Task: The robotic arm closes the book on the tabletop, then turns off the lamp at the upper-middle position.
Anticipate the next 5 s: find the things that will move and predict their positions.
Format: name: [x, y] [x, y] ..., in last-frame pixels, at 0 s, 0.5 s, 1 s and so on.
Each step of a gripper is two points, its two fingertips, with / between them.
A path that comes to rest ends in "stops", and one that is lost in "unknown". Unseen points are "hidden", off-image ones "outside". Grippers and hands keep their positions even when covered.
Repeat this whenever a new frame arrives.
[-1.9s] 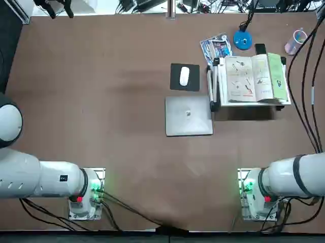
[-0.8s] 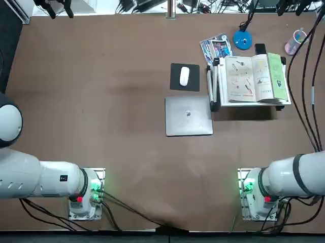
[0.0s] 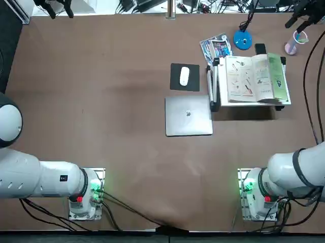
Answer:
book with colorful green cover: [256, 78] [256, 78] [256, 78] [256, 78] [256, 78] [256, 78] [256, 78] [256, 78] [256, 75] [255, 71] [258, 70]
right gripper: [286, 27]/[298, 32] [287, 34]/[294, 45] [285, 43]/[291, 53] [283, 52]/[287, 62] [282, 57]/[286, 67] [279, 57]/[283, 67] [276, 56]/[281, 63] [272, 58]/[275, 60] [268, 51]/[271, 53] [265, 45]/[267, 47] [263, 42]/[265, 43]

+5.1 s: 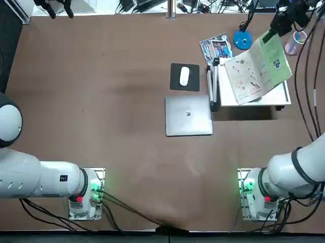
book with colorful green cover: [258, 69] [255, 71] [252, 76] [248, 79] [248, 82] stops
right gripper: [263, 41]/[265, 43] [257, 43]/[259, 44] [254, 52]/[255, 53] [249, 57]/[250, 57] [245, 62]/[247, 62] [243, 64]/[247, 64] [239, 64]/[246, 64] [232, 62]/[245, 62] [231, 57]/[244, 51] [236, 43]/[245, 41] [240, 33]/[246, 34]

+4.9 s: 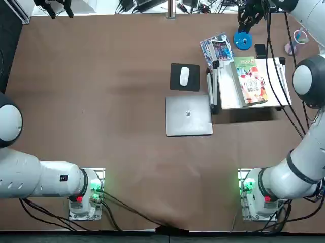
right gripper: [240, 32]/[246, 33] [240, 34]/[243, 35] [240, 39]/[242, 39] [238, 44]/[240, 44] [238, 46]/[241, 46] [239, 46]/[241, 47] stops

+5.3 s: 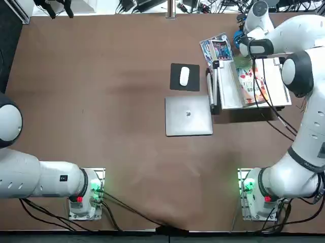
right gripper: [241, 45]/[243, 45] [241, 45]/[244, 45] [241, 45]/[244, 45] [241, 45]/[244, 45] [241, 45]/[243, 45] [241, 45]/[243, 46] [241, 45]/[243, 46] [238, 46]/[240, 46] [234, 42]/[236, 43] [230, 36]/[232, 37] [238, 26]/[244, 26]

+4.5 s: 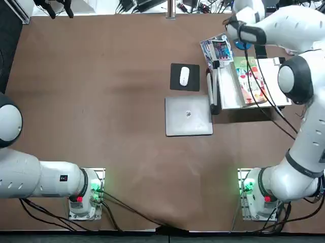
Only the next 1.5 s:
right gripper: [230, 36]/[232, 37] [238, 26]/[244, 26] [246, 16]/[257, 15] [251, 9]/[265, 8]

